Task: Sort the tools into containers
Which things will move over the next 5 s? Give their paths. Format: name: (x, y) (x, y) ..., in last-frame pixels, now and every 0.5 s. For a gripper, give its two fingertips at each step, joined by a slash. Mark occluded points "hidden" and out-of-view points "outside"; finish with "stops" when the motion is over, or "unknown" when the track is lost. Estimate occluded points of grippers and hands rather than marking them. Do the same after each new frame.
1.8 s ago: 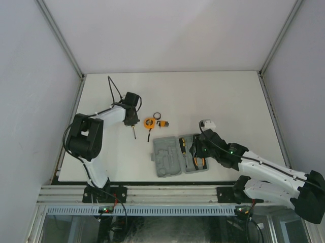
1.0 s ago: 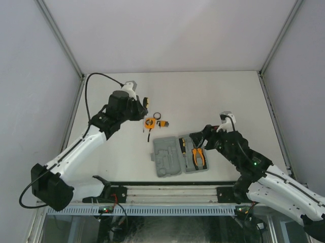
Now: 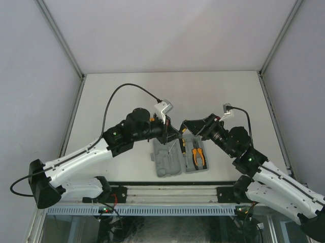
black and yellow screwdriver: (179, 137) (180, 135) (181, 136) (189, 127) (182, 132) (172, 139) (167, 140) (166, 140) (164, 140) (161, 137) (152, 132)
robot's left gripper: (181, 135)/(181, 135) (182, 135)/(182, 135) (179, 130)/(186, 137) (167, 121)/(175, 127) (152, 118)/(163, 122) (154, 120)/(165, 124) (161, 123)/(170, 127) (169, 127)/(172, 128) (174, 128)/(174, 128) (169, 124)/(169, 124) (157, 118)/(157, 118)
robot's right gripper: (184, 122)/(188, 123) (180, 125)/(184, 126) (182, 126)/(184, 127) (188, 119)/(191, 118) (176, 136)/(178, 130) (166, 148)/(165, 145) (162, 150)/(159, 148) (161, 149)/(158, 148) (161, 150)/(158, 148) (164, 151)/(159, 146) (167, 147)/(173, 133)

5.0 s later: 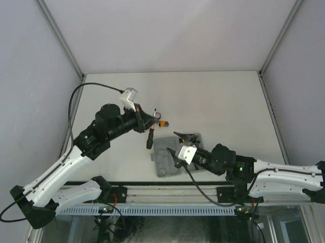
black and yellow screwdriver: (151, 132) (151, 132) (151, 132) (152, 132) (153, 133) (153, 134) (155, 135) (169, 139) (183, 143) (190, 150) (191, 154)
robot's left gripper: (157, 118)/(157, 118) (156, 118)/(156, 118) (156, 119)/(156, 119) (158, 118)/(158, 118) (159, 120)/(159, 120) (159, 121)/(159, 121) (162, 122)/(162, 122) (157, 119)/(163, 123) (142, 121)/(151, 122) (134, 125)/(144, 125) (130, 125)/(141, 126)
robot's right gripper: (168, 146)/(174, 133) (169, 141)/(179, 135) (159, 133)/(167, 131) (155, 133)/(160, 131) (153, 131)/(157, 129) (152, 134)/(155, 132) (151, 135)/(153, 133) (157, 134)/(158, 133) (181, 140)/(183, 139) (189, 150)/(191, 150) (190, 153)/(192, 153)

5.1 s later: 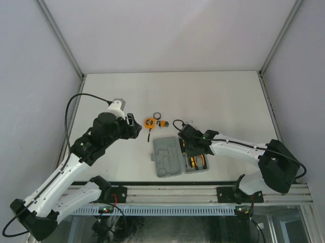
black and yellow screwdriver: (191, 154) (190, 156) (191, 157) (191, 157) (191, 157) (191, 157) (191, 157) (191, 157) (190, 157) (184, 156) (179, 153)
open grey tool case: (180, 155) (180, 155) (180, 155) (180, 155) (180, 155) (180, 155) (180, 155) (180, 155) (180, 155) (175, 153) (170, 151)
orange-handled pliers: (199, 156) (199, 156) (199, 156) (199, 156) (199, 156) (199, 156) (199, 156) (199, 156) (198, 156) (193, 155) (188, 153)
second black and yellow screwdriver: (183, 150) (183, 150) (184, 150) (184, 150) (184, 150) (184, 150) (184, 150) (184, 150) (183, 150) (179, 149) (174, 147)
robot's left gripper: (130, 125)/(141, 126) (130, 125)/(140, 126) (129, 125)/(140, 126) (130, 126)/(140, 127) (133, 136)/(143, 136) (139, 145)/(147, 144) (146, 151)/(153, 149) (153, 155)/(154, 155) (152, 154)/(152, 154) (147, 149)/(147, 149) (140, 152)/(140, 152)
robot's right gripper: (189, 153)/(192, 153) (189, 155)/(191, 154) (188, 153)/(194, 152) (185, 145)/(192, 143) (188, 145)/(194, 143) (188, 147)/(195, 145) (190, 144)/(198, 143) (190, 144)/(197, 143) (190, 144)/(197, 143) (190, 144)/(197, 144) (191, 147)/(198, 147)

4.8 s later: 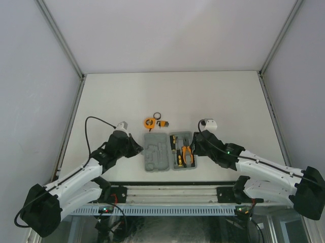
robot's left gripper: (142, 148)/(142, 148) (144, 152)/(144, 152) (144, 154)/(147, 153) (145, 154)/(147, 153) stops
robot's right gripper: (191, 146)/(198, 146) (190, 147)/(197, 147) (187, 148)/(194, 148) (183, 154)/(187, 153) (184, 156)/(186, 155) (184, 156)/(185, 155) (184, 157)/(185, 157) (184, 158)/(185, 157) (184, 157)/(185, 157) (181, 153)/(187, 152) (184, 149)/(186, 148)

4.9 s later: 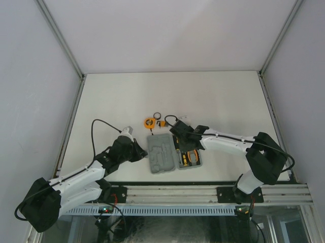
black and yellow screwdriver: (183, 153) (183, 153) (183, 153) (183, 153) (182, 152) (179, 149) (179, 152) (183, 162) (183, 163) (183, 163) (178, 160)
open grey tool case: (174, 152) (174, 152) (174, 152) (174, 151) (172, 151) (169, 148) (169, 152) (173, 159) (174, 159) (174, 159) (169, 154)
orange-handled pliers: (191, 152) (191, 152) (191, 152) (191, 152) (190, 150) (187, 146) (187, 149) (191, 162) (191, 162) (191, 162) (186, 160)
second black and yellow screwdriver: (177, 147) (177, 147) (177, 147) (177, 147) (175, 146) (172, 143) (172, 147) (177, 154) (178, 154) (178, 154) (174, 151)
robot's left gripper: (146, 153)/(146, 153) (146, 153)/(146, 153) (146, 153)/(146, 153) (147, 153)/(147, 153) (148, 152)/(148, 152) (146, 151)/(146, 151) (145, 154)/(145, 154) (148, 158)/(148, 158) (147, 158)/(148, 158) (147, 158)/(147, 158) (143, 146)/(143, 146)
robot's right gripper: (184, 148)/(186, 148) (183, 149)/(184, 149) (183, 151)/(183, 151) (183, 152)/(183, 152) (183, 152)/(183, 152) (179, 148)/(179, 148) (179, 151)/(179, 150) (184, 159)/(188, 158) (186, 148)/(192, 147) (186, 147)/(187, 146) (188, 146)/(189, 146)

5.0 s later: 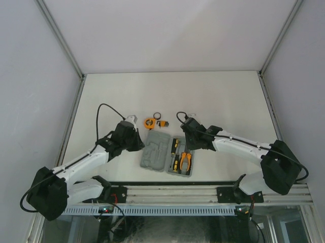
robot's left gripper: (143, 145)/(143, 145) (134, 141)/(142, 140) (144, 145)/(150, 146) (150, 148)/(156, 149) (152, 149)/(158, 150) (160, 150)/(165, 151) (172, 162)/(175, 163) (175, 163)/(178, 165) (176, 163)/(178, 164) (178, 163)/(179, 163) (179, 163)/(179, 164)
robot's right gripper: (189, 146)/(190, 146) (189, 141)/(190, 141) (188, 135)/(190, 135) (188, 137)/(192, 136) (192, 140)/(195, 139) (196, 145)/(199, 145) (196, 138)/(199, 138) (194, 140)/(197, 140) (190, 140)/(193, 140) (185, 140)/(187, 141) (185, 144)/(186, 144)

